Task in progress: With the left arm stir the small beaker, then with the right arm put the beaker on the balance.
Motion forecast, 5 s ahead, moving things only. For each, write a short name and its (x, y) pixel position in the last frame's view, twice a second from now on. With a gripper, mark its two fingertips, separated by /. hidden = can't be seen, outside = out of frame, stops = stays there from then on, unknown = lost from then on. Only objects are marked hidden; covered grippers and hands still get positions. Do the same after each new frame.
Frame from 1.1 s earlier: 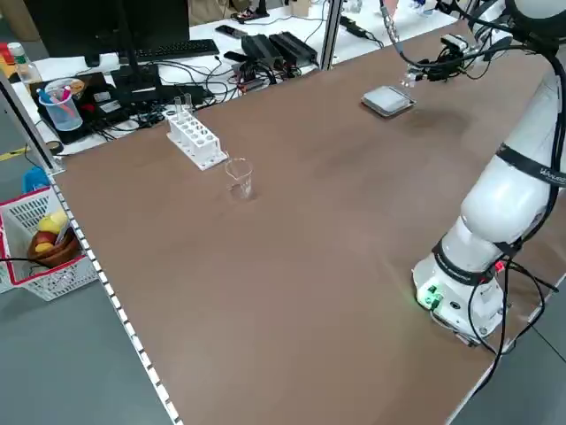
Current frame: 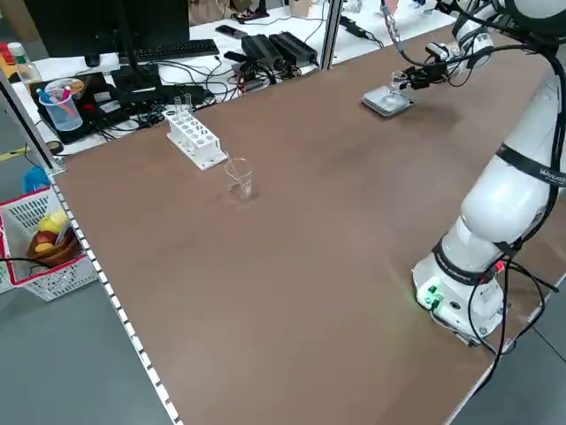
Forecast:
black robot gripper: (395, 78)/(400, 87) (395, 78)/(399, 86) (395, 78)/(401, 87) (395, 78)/(403, 89) (401, 69)/(410, 80) (411, 55)/(419, 66) (420, 44)/(426, 57) (426, 33)/(430, 49) (426, 28)/(431, 44) (426, 23)/(432, 37) (426, 19)/(432, 28)

